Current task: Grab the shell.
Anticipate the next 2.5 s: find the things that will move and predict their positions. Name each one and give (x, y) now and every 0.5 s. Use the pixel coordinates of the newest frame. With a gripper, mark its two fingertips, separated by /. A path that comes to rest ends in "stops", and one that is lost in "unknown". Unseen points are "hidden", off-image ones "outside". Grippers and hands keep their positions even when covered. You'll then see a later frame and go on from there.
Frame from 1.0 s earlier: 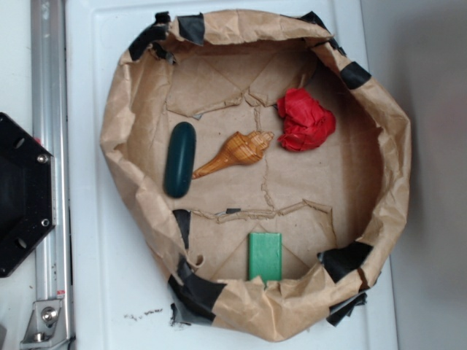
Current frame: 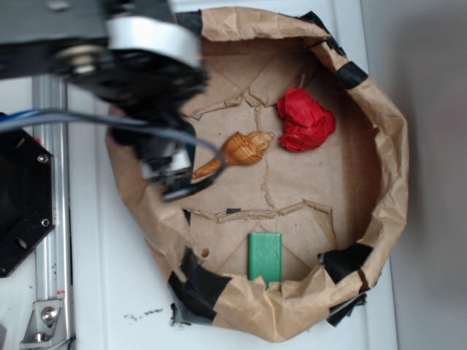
orange spiral shell: (236, 152) (236, 152) (236, 152) (241, 151) (250, 149) (257, 148)
dark green oblong capsule: (180, 160) (180, 160) (180, 160) (186, 159) (197, 159) (205, 158)
black robot gripper: (171, 175)/(161, 122) (223, 171)/(214, 118) (250, 182)/(240, 126) (260, 183)/(251, 130) (270, 174)/(262, 132) (279, 166)/(271, 134)

